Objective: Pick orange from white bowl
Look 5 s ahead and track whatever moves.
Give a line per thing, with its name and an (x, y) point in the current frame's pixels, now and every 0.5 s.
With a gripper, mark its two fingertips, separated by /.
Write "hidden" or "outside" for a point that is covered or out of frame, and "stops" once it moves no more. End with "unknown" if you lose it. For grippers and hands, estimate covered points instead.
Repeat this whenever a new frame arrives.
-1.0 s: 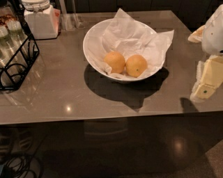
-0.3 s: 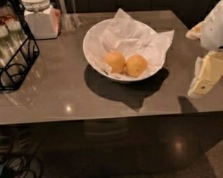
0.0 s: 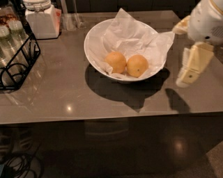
robot gripper: (180, 84)/(174, 31) (167, 71)/(159, 22) (155, 66)/(149, 22) (144, 66)/(141, 26) (138, 64)/(136, 34) (135, 64)/(133, 37) (133, 69)/(132, 44) (133, 73)/(132, 52) (134, 76)/(134, 57) (133, 75)/(134, 59) (133, 73)/(134, 56)

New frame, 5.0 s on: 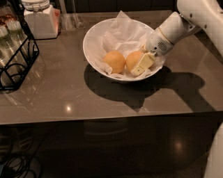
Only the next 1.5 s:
orange: (136, 63) (136, 53) (138, 48) (150, 50)
robot gripper: (133, 73)/(134, 56) (133, 66)/(133, 46) (135, 62)/(136, 40) (145, 65)/(147, 40)

